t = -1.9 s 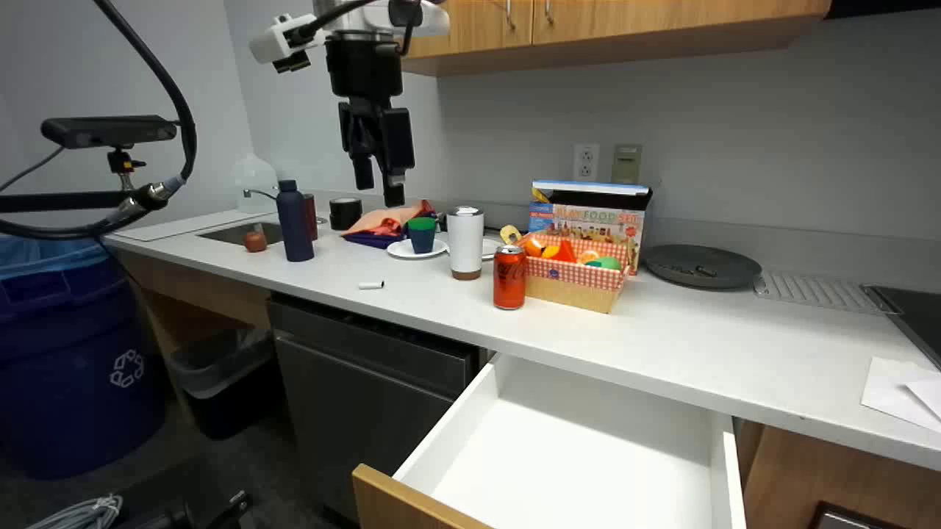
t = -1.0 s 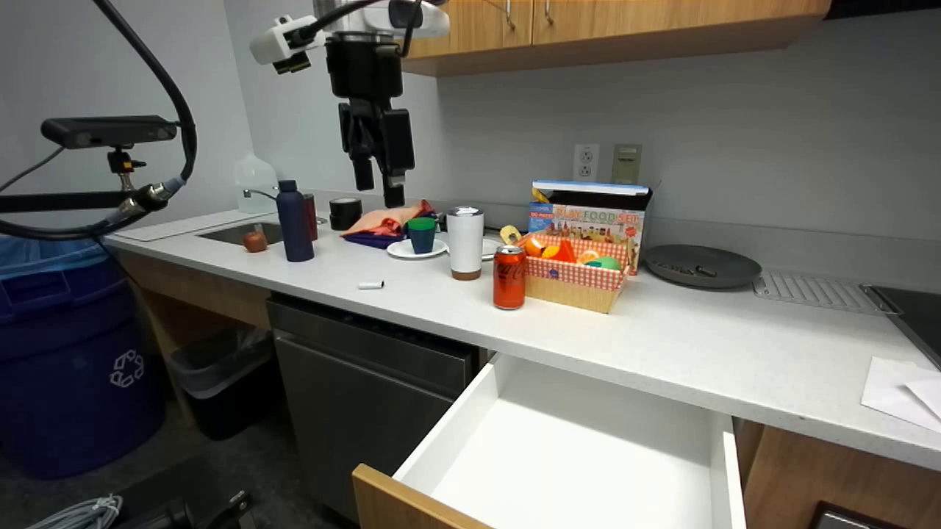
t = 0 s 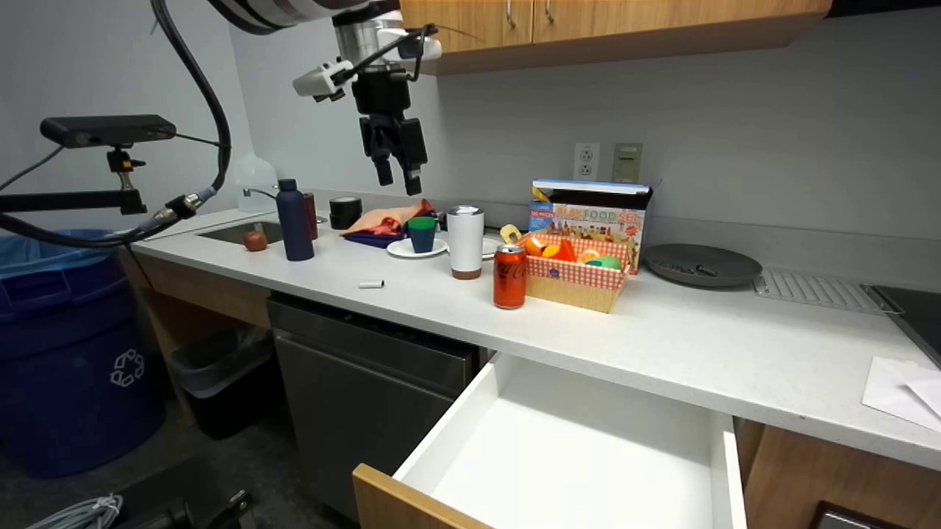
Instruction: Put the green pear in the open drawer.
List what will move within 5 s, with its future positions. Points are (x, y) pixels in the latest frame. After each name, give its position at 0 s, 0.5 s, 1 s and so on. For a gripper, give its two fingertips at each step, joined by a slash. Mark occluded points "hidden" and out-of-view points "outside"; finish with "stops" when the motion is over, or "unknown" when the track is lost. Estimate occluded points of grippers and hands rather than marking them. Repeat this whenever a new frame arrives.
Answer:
green plush pear: (603, 270) (603, 270) (603, 270) (603, 270) (603, 270) (603, 270) (603, 270) (603, 270) (603, 270) (603, 268) (607, 237)
gripper: (414, 194)/(388, 185) (418, 196)/(392, 187) (475, 176)/(448, 166) (538, 202)/(510, 188) (539, 202)/(511, 188) (562, 210)/(535, 193) (585, 237)/(562, 214) (612, 259)/(592, 232) (613, 276)/(596, 248) (605, 275)/(596, 258) (612, 241)/(610, 238)

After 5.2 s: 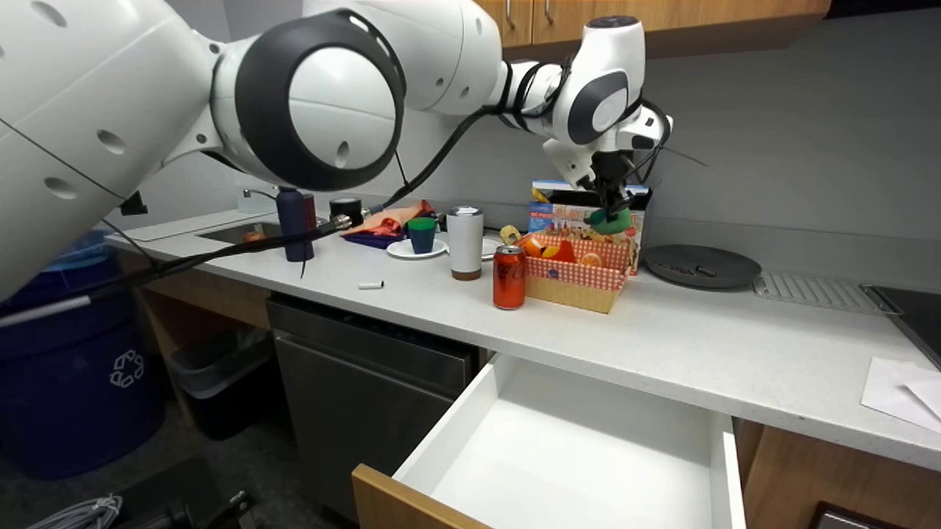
green plush pear: (609, 219) (632, 187) (659, 231) (646, 323) (613, 390) (592, 423) (570, 457) (558, 480) (555, 492) (553, 503) (553, 503)
gripper: (612, 221)/(610, 218) (634, 185)/(631, 183) (667, 226)/(664, 224) (649, 326)/(646, 323) (617, 396)/(615, 391) (597, 452)/(596, 447) (578, 481)/(577, 475) (547, 452)/(544, 423) (557, 391)/(546, 353) (575, 354)/(556, 319) (583, 352)/(560, 315)

